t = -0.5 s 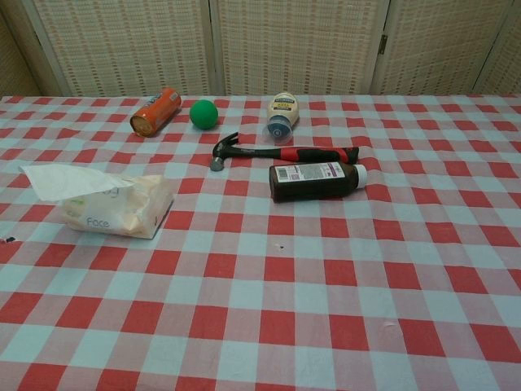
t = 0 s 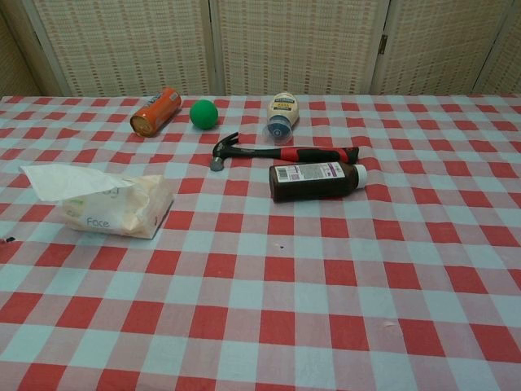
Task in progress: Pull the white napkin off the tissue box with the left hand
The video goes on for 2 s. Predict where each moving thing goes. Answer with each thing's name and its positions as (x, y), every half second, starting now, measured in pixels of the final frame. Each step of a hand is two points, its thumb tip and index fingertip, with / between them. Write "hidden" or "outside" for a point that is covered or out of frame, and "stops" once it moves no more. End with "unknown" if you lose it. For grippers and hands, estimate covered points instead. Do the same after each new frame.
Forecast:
white napkin: (71, 181) (71, 181) (65, 178) (14, 189) (11, 214)
left hand: outside (20, 207)/(40, 162) (11, 167)/(13, 158) outside outside

